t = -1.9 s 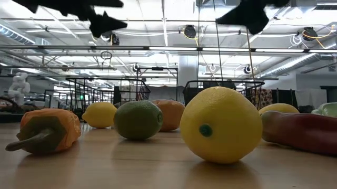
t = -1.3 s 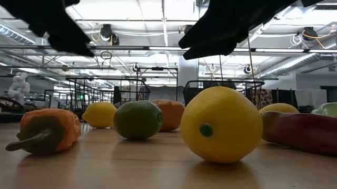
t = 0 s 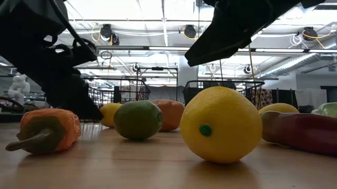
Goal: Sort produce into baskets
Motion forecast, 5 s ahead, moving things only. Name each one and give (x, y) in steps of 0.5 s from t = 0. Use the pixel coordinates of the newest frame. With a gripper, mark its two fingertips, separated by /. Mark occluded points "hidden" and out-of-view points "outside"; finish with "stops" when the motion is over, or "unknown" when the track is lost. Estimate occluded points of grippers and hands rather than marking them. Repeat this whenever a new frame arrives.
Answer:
yellow lemon: (114, 115) (116, 115) (123, 114) (126, 99) (129, 32) (125, 53) (121, 88) (118, 105) (115, 109) (113, 114) (113, 114)
small orange pumpkin: (165, 115) (165, 115) (166, 115) (166, 115) (167, 115) (167, 115) (167, 115) (167, 115) (167, 115) (167, 115) (163, 103)
robot's left gripper: (96, 110)/(101, 118) (108, 108)/(108, 120) (121, 114)/(117, 124) (124, 109)/(120, 116) (126, 33)/(128, 36) (120, 50)/(125, 54) (118, 87)/(121, 89) (113, 102)/(116, 105) (113, 85)/(118, 87) (122, 41)/(125, 34) (119, 33)/(120, 27)
robot's right gripper: (185, 58)/(188, 65) (185, 58)/(188, 65) (185, 58)/(188, 65) (186, 58)/(188, 65) (186, 59)/(189, 65) (186, 58)/(188, 65) (185, 60)/(188, 66) (185, 60)/(188, 66) (184, 62)/(187, 67) (163, 99)/(171, 101) (164, 122)/(171, 121)

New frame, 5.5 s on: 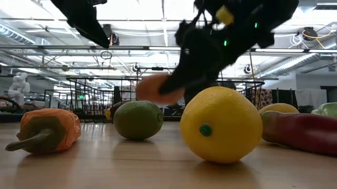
small orange pumpkin: (160, 90) (182, 83) (205, 77) hidden hidden hidden hidden hidden hidden hidden hidden
robot's left gripper: (108, 47)/(109, 44) (108, 41)/(107, 36) (109, 40)/(108, 35) (109, 40)/(108, 35) (110, 40)/(109, 35) (109, 39)/(109, 34) (103, 47)/(97, 39) (57, 52)/(34, 32) outside outside outside
robot's right gripper: (160, 89)/(166, 96) (193, 41)/(199, 44) (211, 67)/(218, 64) (207, 95)/(214, 92) (199, 98)/(207, 96) (196, 50)/(204, 55) outside/(206, 27) (163, 41)/(166, 64) (148, 50)/(155, 69) (145, 57)/(154, 73) (143, 62)/(153, 76)

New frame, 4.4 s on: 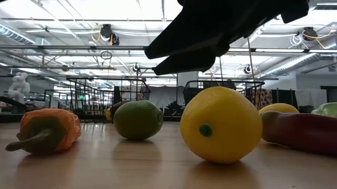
red apple: hidden hidden hidden hidden hidden hidden hidden hidden (88, 47) (124, 48) (135, 77)
robot's left gripper: outside outside outside outside outside outside outside outside (70, 26)/(70, 26) (125, 27)/(125, 28) (133, 63)/(133, 63)
robot's right gripper: (146, 55)/(154, 72) (143, 61)/(153, 75) (143, 63)/(153, 76) (143, 63)/(153, 76) (143, 63)/(153, 76) (143, 63)/(153, 76) (143, 63)/(153, 76) (144, 64)/(153, 76) (145, 67)/(153, 77) (145, 67)/(153, 77) (155, 67)/(158, 78)

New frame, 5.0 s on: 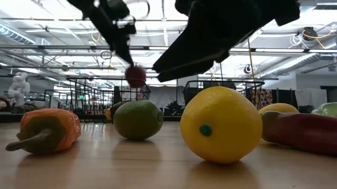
red apple: (135, 77) (137, 102) hidden hidden hidden hidden hidden hidden hidden hidden hidden
yellow lemon: (279, 121) (279, 121) (279, 121) (279, 121) (279, 121) (279, 121) (265, 119) (242, 95) (207, 60) (190, 48) (190, 48)
robot's left gripper: (133, 63)/(133, 63) (136, 90)/(136, 91) (132, 82)/(135, 82) (139, 36)/(138, 29) (139, 25)/(136, 19) (137, 22)/(134, 14) (137, 22)/(134, 14) (140, 28)/(137, 20) (165, 33)/(163, 18) (169, 39)/(182, 14) (180, 51)/(195, 27)
robot's right gripper: (155, 67)/(158, 78) (180, 45)/(176, 63) (199, 41)/(192, 62) (294, 64)/(273, 76) (302, 89)/(274, 88) (305, 124)/(275, 114) (281, 125)/(264, 119) (265, 112)/(253, 109) (209, 51)/(205, 56) (198, 55)/(197, 57) (198, 55)/(196, 57)

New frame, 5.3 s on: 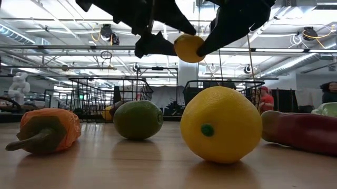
yellow lemon: (190, 48) (182, 47) (175, 45) (158, 49) (135, 61) (135, 78) (138, 96) (138, 104) hidden hidden hidden
robot's left gripper: (183, 53)/(194, 32) (184, 53)/(190, 39) (185, 48)/(189, 35) (155, 48)/(156, 40) (127, 51)/(130, 56) (130, 77)/(133, 80) (133, 81)/(138, 85) (130, 71)/(139, 72) (132, 49)/(132, 42) (138, 37)/(123, 22) (152, 84)/(124, 83)
robot's right gripper: (198, 55)/(196, 57) (198, 55)/(197, 57) (196, 53)/(195, 56) (218, 46)/(220, 50) (240, 47)/(241, 55) (234, 43)/(235, 50) (230, 40)/(231, 48) (231, 41)/(233, 49) (204, 16)/(205, 42) (207, 28)/(199, 59) (255, 24)/(231, 60)

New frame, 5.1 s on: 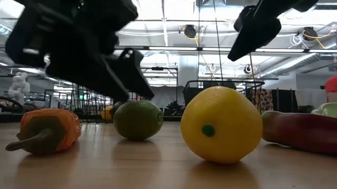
green lime: (138, 120) (138, 120) (143, 93) (145, 59) (138, 13) (130, 36) (124, 53) (120, 63) (117, 73) (115, 84) (112, 92)
robot's left gripper: (152, 96)/(125, 99) (150, 120)/(123, 128) (150, 117)/(134, 123) (152, 56)/(145, 59) (140, 6)/(139, 7) (134, 33)/(136, 37) (124, 51)/(128, 55) (120, 58)/(125, 62) (116, 69)/(120, 72) (114, 81)/(118, 85) (113, 91)/(116, 95)
robot's right gripper: (254, 23)/(230, 59) (252, 27)/(230, 62) (323, 47)/(293, 82) outside/(322, 85) outside/(308, 114) outside/(327, 152) outside/(335, 153) outside/(325, 121) outside/(325, 110) outside/(322, 124) outside/(326, 132)

